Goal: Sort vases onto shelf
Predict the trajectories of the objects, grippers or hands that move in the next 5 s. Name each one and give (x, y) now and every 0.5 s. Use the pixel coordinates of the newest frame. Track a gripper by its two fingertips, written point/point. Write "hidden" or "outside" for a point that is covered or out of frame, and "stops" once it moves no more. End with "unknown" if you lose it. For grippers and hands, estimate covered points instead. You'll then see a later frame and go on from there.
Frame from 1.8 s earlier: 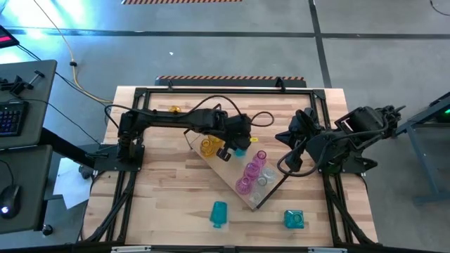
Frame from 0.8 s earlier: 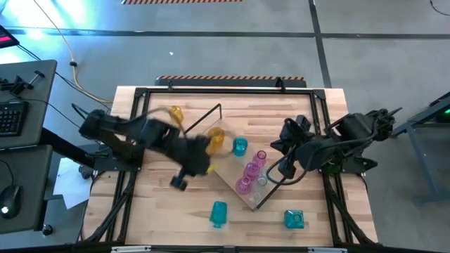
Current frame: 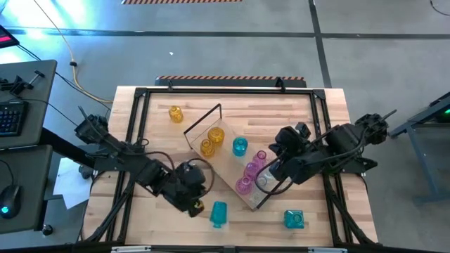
teal cylindrical glass vase: (219, 214) (219, 214) (219, 214) (219, 214) (219, 214) (220, 213) (220, 212) (222, 210) (224, 207) stops
robot's left gripper: (205, 190)/(205, 192) (234, 215)/(235, 216) (218, 223)/(220, 225) (209, 235)/(211, 236) (213, 236)/(221, 240) (217, 226)/(229, 231) (214, 225)/(226, 231) (217, 219)/(228, 224) (218, 217)/(230, 222) (218, 217)/(229, 221) (221, 217)/(226, 219)
robot's right gripper: (269, 147)/(269, 147) (276, 128)/(276, 128) (285, 126)/(285, 126) (285, 130)/(285, 130) (285, 130)/(285, 130) (285, 130)/(285, 130) (285, 131)/(285, 131) stops

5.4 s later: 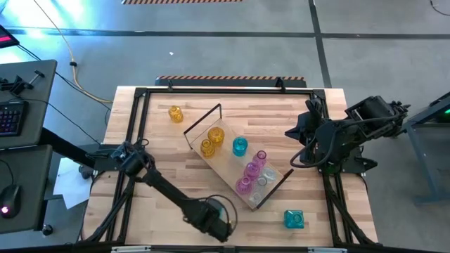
teal cylindrical glass vase: hidden hidden hidden (169, 216) (169, 214) (173, 211) (181, 207) (188, 203) stops
robot's left gripper: (207, 227)/(213, 230) (185, 225)/(190, 229) (162, 220)/(165, 227) (160, 218)/(162, 225) (155, 217)/(157, 223) (159, 215)/(162, 222) (176, 204)/(179, 211) (185, 192)/(190, 199) (185, 182)/(190, 189) (173, 203)/(174, 213) (186, 209)/(184, 218)
robot's right gripper: (285, 135)/(285, 135) (285, 136)/(285, 136) (287, 140)/(287, 140) (287, 140)/(287, 140) (287, 140)/(287, 140) (287, 140)/(287, 140) (287, 140)/(287, 140) (287, 142)/(287, 142) (287, 141)/(287, 141) (283, 141)/(283, 141) (280, 143)/(280, 143)

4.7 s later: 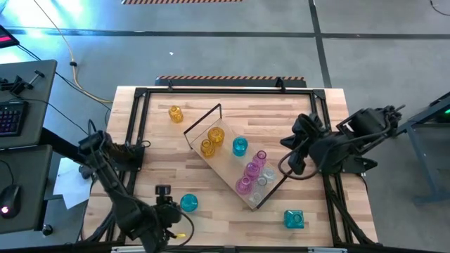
teal cylindrical glass vase: (189, 203) (189, 203) (189, 203) (189, 203) hidden hidden hidden hidden (226, 163) (231, 161) (231, 164)
robot's left gripper: (176, 202)/(176, 211) (190, 205)/(188, 213) (191, 203)/(190, 212) (191, 204)/(189, 212) (192, 205)/(191, 209) (193, 205)/(193, 206) (198, 194)/(198, 195) (213, 177)/(213, 178) (220, 161)/(220, 162) (226, 162)/(226, 163) (227, 160)/(227, 161)

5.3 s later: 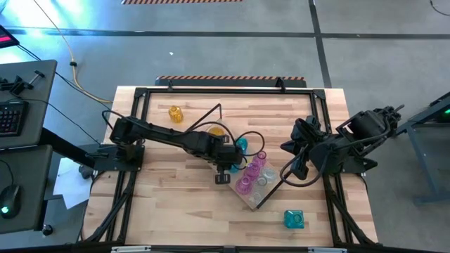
robot's left gripper: (230, 162)/(230, 163) (230, 161)/(230, 164) (231, 160)/(231, 165) (231, 156)/(231, 162) (219, 172)/(219, 173) (222, 171)/(222, 171) (226, 168)/(226, 168) (227, 165)/(227, 165) (226, 164)/(226, 164) (217, 182)/(217, 182) (192, 162)/(192, 162)
robot's right gripper: (281, 148)/(281, 148) (281, 148)/(281, 148) (281, 147)/(281, 147) (281, 148)/(281, 148) (281, 148)/(281, 148) (281, 149)/(281, 149) (281, 149)/(281, 149) (281, 149)/(281, 149) (281, 149)/(281, 149) (284, 156)/(284, 156) (284, 157)/(284, 157)

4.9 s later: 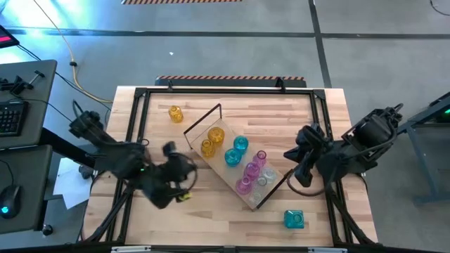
robot's left gripper: (200, 168)/(200, 168) (178, 152)/(178, 152) (161, 139)/(161, 139) (162, 141)/(162, 141) (168, 144)/(168, 144) (169, 154)/(169, 154) (189, 148)/(189, 148) (165, 113)/(165, 113) (146, 117)/(146, 117) stops
robot's right gripper: (284, 155)/(284, 155) (273, 174)/(273, 174) (275, 204)/(275, 204) (299, 227)/(299, 227) (292, 228)/(292, 228) (258, 220)/(258, 220) (245, 168)/(245, 168) (276, 148)/(276, 148) (305, 169)/(305, 169) (300, 199)/(300, 199) (302, 220)/(302, 220)

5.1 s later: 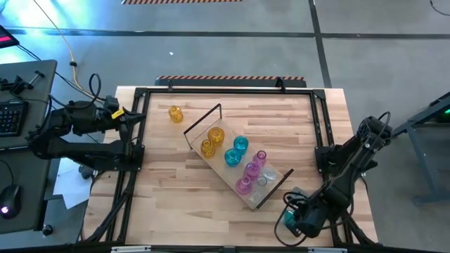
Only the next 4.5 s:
teal square glass vase: (294, 219) (294, 219) (292, 219) (282, 226) (276, 227) (259, 232) (238, 231) (223, 206) (217, 185) (221, 175)
robot's left gripper: (147, 116)/(147, 116) (147, 117)/(147, 117) (147, 117)/(147, 117) (147, 117)/(147, 117) (147, 117)/(147, 117) (146, 117)/(146, 117) (147, 122)/(147, 122) (147, 129)/(147, 129) (152, 134)/(152, 134) (171, 146)/(171, 146)
robot's right gripper: (298, 220)/(298, 220) (300, 220)/(304, 216) (296, 219)/(302, 214) (292, 222)/(296, 219) (287, 223)/(288, 223) (273, 226)/(273, 225) (241, 228)/(241, 227) (216, 200)/(217, 200) (225, 176)/(225, 176) (227, 168)/(228, 167)

